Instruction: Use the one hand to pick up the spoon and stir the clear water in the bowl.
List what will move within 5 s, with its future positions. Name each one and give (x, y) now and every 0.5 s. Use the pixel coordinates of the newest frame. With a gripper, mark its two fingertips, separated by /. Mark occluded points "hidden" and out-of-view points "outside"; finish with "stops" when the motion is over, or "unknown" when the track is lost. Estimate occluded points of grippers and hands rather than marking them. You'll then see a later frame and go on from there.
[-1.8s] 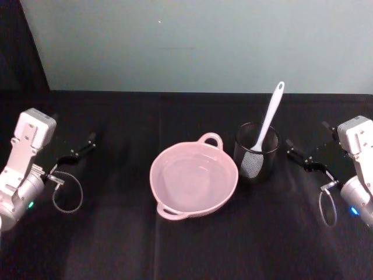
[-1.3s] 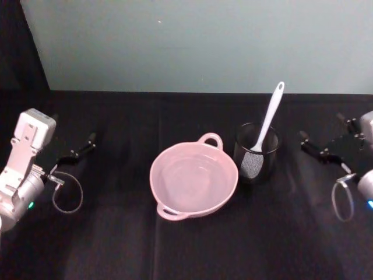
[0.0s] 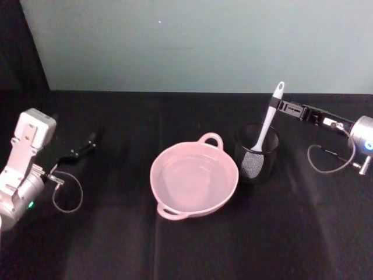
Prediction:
white silicone spatula: (263, 133) (263, 133) (263, 133) (263, 133) (265, 128) (275, 97) (255, 78) (211, 112) (192, 151) (186, 141) (205, 141)
robot's right gripper: (271, 103)/(290, 105) (262, 101)/(280, 103) (261, 100)/(278, 102) (265, 101)/(274, 102) (270, 102)/(272, 102) (282, 66)/(285, 64) (259, 32)/(263, 29) (205, 96)/(208, 92) (188, 136)/(190, 131) (182, 113)/(185, 109) (205, 125)/(208, 121)

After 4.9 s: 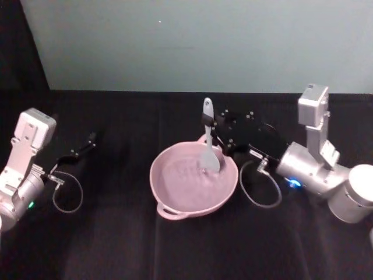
white silicone spatula: (209, 138) (186, 153) (181, 137) (198, 133) (189, 152) (188, 142) (201, 138) (192, 149) (185, 154) (194, 154) (190, 154)
robot's right gripper: (204, 119)/(207, 115) (186, 143)/(188, 139) (177, 114)/(180, 110) (212, 105)/(215, 102) (191, 136)/(194, 132) (175, 116)/(178, 113) (204, 106)/(208, 103) (186, 135)/(189, 131) (181, 112)/(184, 109) (203, 113)/(206, 110) (184, 132)/(187, 129)

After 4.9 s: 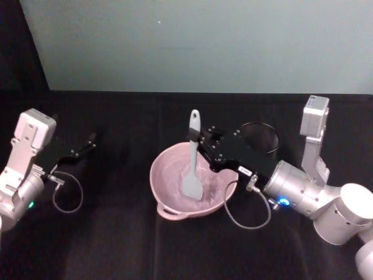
white silicone spatula: (194, 157) (186, 141) (205, 133) (202, 156) (186, 149) (204, 137) (198, 160) (183, 148) (192, 136) (201, 152) (180, 149)
robot's right gripper: (189, 133)/(192, 129) (180, 113)/(183, 110) (207, 106)/(211, 103) (198, 136)/(201, 133) (178, 122)/(181, 119) (204, 108)/(207, 105) (192, 142)/(194, 138) (169, 124)/(173, 120) (197, 102)/(200, 99) (196, 129)/(199, 125) (171, 126)/(174, 122)

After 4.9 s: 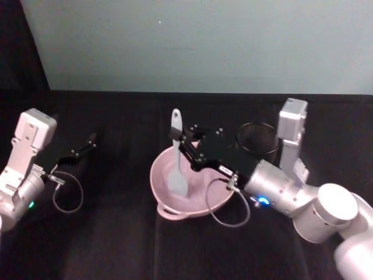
white silicone spatula: (177, 155) (192, 134) (196, 158) (177, 149) (196, 131) (202, 147) (204, 141) (205, 136) (192, 150) (207, 125) (235, 112)
robot's right gripper: (171, 131)/(174, 128) (195, 103)/(199, 100) (191, 137)/(194, 134) (166, 125)/(169, 122) (195, 104)/(198, 101) (192, 129)/(195, 125) (176, 117)/(180, 114) (199, 114)/(203, 111) (188, 125)/(191, 121) (207, 94)/(211, 91) (259, 48)/(262, 47)

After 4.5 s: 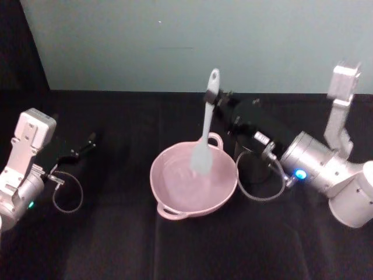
white silicone spatula: (207, 125) (235, 112) (263, 99) (270, 104) (266, 119) (264, 127) (262, 129) stops
robot's right gripper: (207, 94)/(211, 91) (259, 48)/(262, 47) (285, 50)/(288, 50) (278, 72)/(281, 72) (273, 89)/(276, 89) (269, 96)/(272, 96) (269, 98)/(272, 98) (265, 97)/(273, 97) (260, 98)/(278, 97) (259, 107)/(286, 99) (279, 109)/(312, 96)

